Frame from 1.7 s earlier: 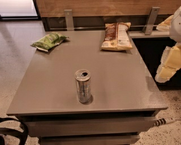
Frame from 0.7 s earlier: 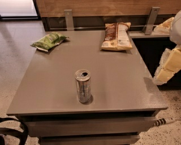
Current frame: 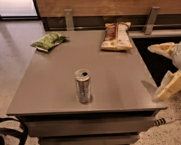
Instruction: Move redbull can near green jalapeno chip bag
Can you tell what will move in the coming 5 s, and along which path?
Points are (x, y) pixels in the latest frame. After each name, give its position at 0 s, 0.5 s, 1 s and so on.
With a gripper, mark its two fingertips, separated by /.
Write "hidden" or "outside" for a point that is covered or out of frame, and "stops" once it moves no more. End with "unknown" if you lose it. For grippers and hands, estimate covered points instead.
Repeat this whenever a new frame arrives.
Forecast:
white gripper with yellow fingers: (149, 48)/(155, 100) (132, 47)/(139, 100) (115, 45)/(123, 100) (112, 40)/(120, 97) (111, 42)/(116, 95) (108, 46)/(110, 94) (104, 53)/(104, 98) (99, 57)/(98, 103) (94, 63)/(94, 109) (88, 68)/(88, 113) (83, 74)/(82, 107)

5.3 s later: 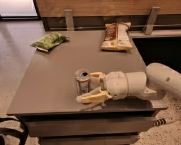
silver Red Bull can: (83, 86) (82, 85) (81, 85) (81, 80) (83, 66) (85, 52) (85, 42) (83, 38) (76, 37) (72, 36) (70, 36)
white gripper with yellow fingers: (80, 81)/(78, 99) (79, 80)/(77, 97) (78, 79)/(76, 94) (78, 75)/(76, 87) (79, 61)/(77, 70) (81, 49)/(79, 55) (81, 39)/(79, 44) (79, 36)/(77, 41) (73, 34)/(70, 39) (68, 34)/(66, 39) (66, 33)/(64, 39)

